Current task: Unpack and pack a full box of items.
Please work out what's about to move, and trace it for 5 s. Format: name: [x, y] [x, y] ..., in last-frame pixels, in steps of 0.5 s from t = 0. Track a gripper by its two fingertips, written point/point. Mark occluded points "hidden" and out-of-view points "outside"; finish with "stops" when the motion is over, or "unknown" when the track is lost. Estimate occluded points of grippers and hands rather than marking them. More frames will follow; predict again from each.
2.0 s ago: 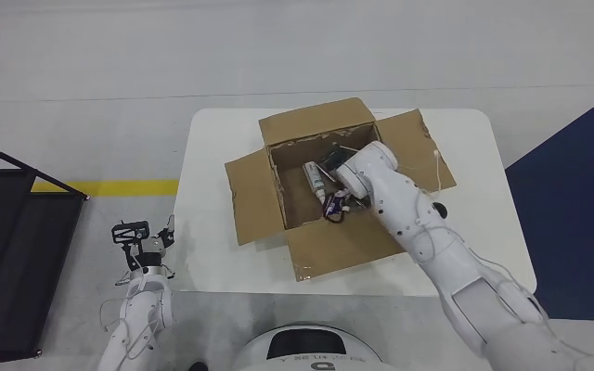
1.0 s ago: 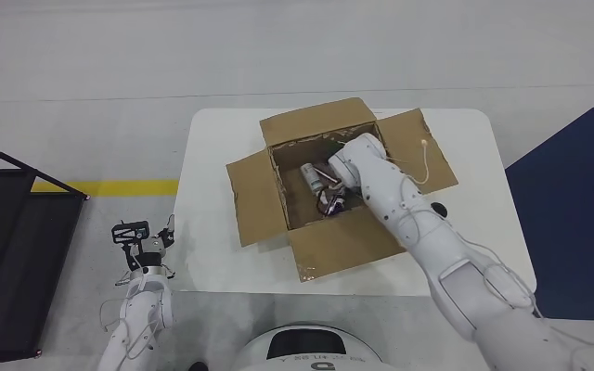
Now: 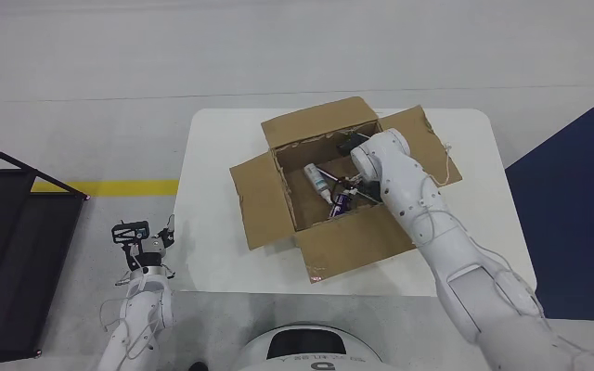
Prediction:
robot's right gripper: [365, 185]/[378, 177] [369, 181]/[369, 181] [364, 170]/[365, 169] [393, 165]/[394, 165] [460, 191]/[461, 191] [462, 222]/[463, 222] [452, 222]/[453, 222] [441, 223]/[460, 224] [438, 226]/[486, 230] [457, 193]/[492, 204] [422, 180]/[438, 185]

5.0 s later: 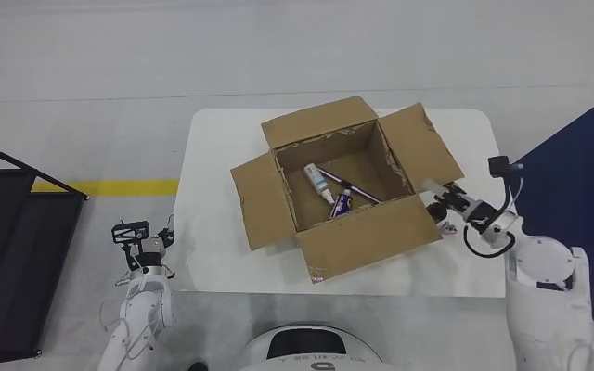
cardboard box: [341, 178] [329, 175] [309, 172] [301, 172] stops
white bottle: [318, 182] [312, 179] [296, 174] [288, 173] stops
metallic purple pen: [349, 185] [343, 182] [323, 182] [314, 185] stops
dark blue tube: [341, 206] [332, 203] [309, 200] [299, 199] stops
robot's right gripper: [422, 180]/[438, 185] [390, 189]/[402, 188] [357, 214]/[364, 201] [387, 204]/[393, 194] [423, 197]/[427, 184] [358, 210]/[364, 184] [302, 213]/[321, 175] [274, 197]/[296, 167] [274, 197]/[296, 167] [272, 182]/[312, 162] [304, 180]/[326, 171]

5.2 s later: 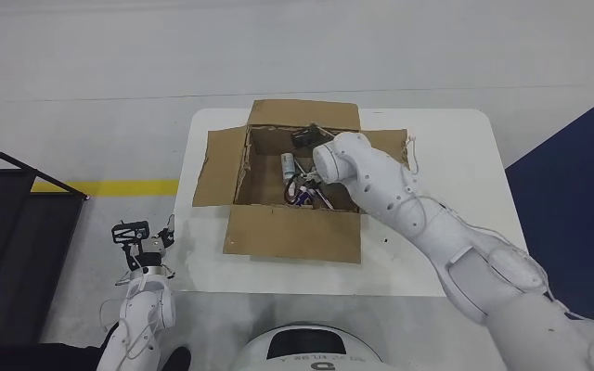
metallic purple pen: [314, 185] [314, 185] [312, 182] [311, 180] [318, 165] [334, 145] [357, 143] [345, 161] [319, 178] [303, 178] [304, 179]
robot's right gripper: [307, 181]/[328, 173] [305, 182]/[318, 177] [312, 184]/[319, 181] [310, 172]/[311, 172] [306, 166]/[306, 165] [318, 136]/[319, 135] [364, 133]/[365, 133] [352, 140]/[353, 140] [327, 159]/[328, 159] [289, 175]/[330, 169] [287, 180]/[327, 176]

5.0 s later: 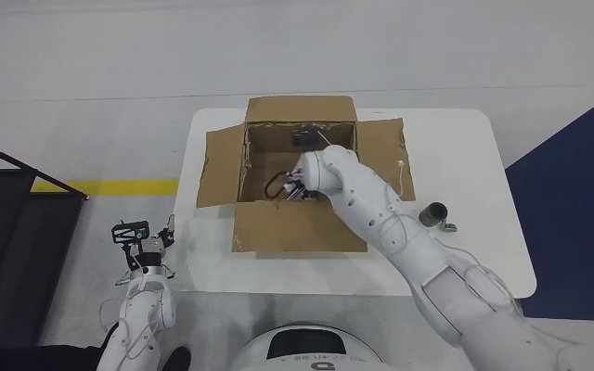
dark blue tube: [301, 194] [301, 194] [298, 196] [296, 196] [296, 196] [296, 196] [302, 183] [312, 163] [314, 162] [313, 171] [311, 181]
robot's right gripper: [287, 180]/[327, 176] [299, 191]/[326, 189] [305, 181]/[309, 181] [307, 185]/[316, 185] [284, 194]/[331, 192] [288, 197]/[323, 195] [298, 175]/[308, 175] [321, 147]/[333, 148] [340, 135]/[352, 137] [316, 153]/[328, 152] [295, 162]/[326, 161]

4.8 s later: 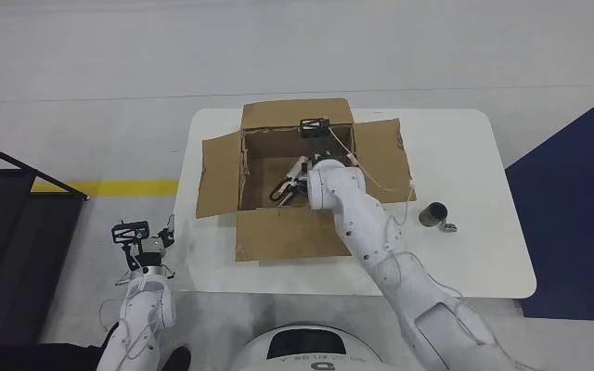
dark blue tube: [310, 181] [312, 181] [312, 181] [312, 181] [315, 182] [318, 183] [319, 183] [330, 183] [383, 183] [436, 184] [488, 195]
robot's right gripper: [310, 160]/[322, 159] [292, 173]/[340, 175] [304, 177]/[353, 171] [290, 177]/[336, 170] [304, 184]/[349, 176] [309, 180]/[331, 177] [305, 182]/[326, 178] [304, 169]/[317, 167] [338, 143]/[355, 144] [360, 150]/[377, 152] [484, 186]/[497, 196]

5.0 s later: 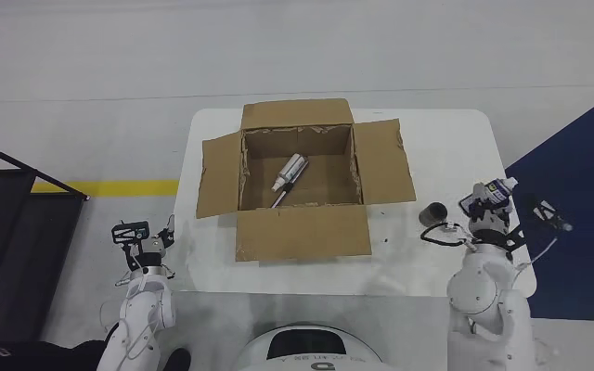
dark blue tube: [488, 195] [494, 187] [465, 187] [487, 197] [483, 201] [484, 201] [484, 203] [484, 203] [484, 203] hidden hidden
robot's right gripper: [484, 186]/[497, 196] [492, 179]/[502, 190] [466, 179]/[477, 189] [491, 191]/[502, 203] [488, 192]/[499, 203] [484, 194]/[496, 205] [482, 192]/[501, 210] [479, 190]/[501, 213] [478, 176]/[508, 212] [487, 182]/[508, 211] [491, 190]/[508, 211]

